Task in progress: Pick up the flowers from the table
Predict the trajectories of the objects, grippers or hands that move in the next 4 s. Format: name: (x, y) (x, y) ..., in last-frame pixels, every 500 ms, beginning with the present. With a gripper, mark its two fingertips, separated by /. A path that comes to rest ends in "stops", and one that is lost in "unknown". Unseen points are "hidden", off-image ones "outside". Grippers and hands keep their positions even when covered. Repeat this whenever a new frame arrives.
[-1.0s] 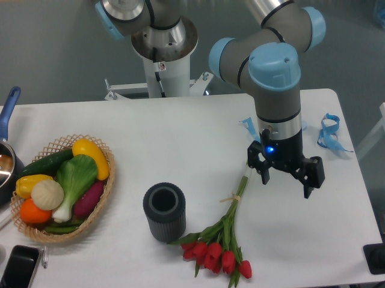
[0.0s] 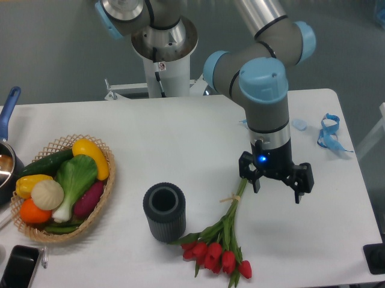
bunch of red tulips: (220, 238) (220, 238) (220, 238) (220, 238) (220, 238) (222, 239) (224, 241) (238, 246) (253, 242)
gripper: (298, 198)/(260, 189) (274, 207)/(239, 199) (248, 215)/(216, 205) (244, 219)/(213, 209) (244, 222)/(213, 211) (237, 222)/(218, 216) (236, 224)/(226, 221) (249, 225)/(241, 223) (262, 224)/(251, 221)

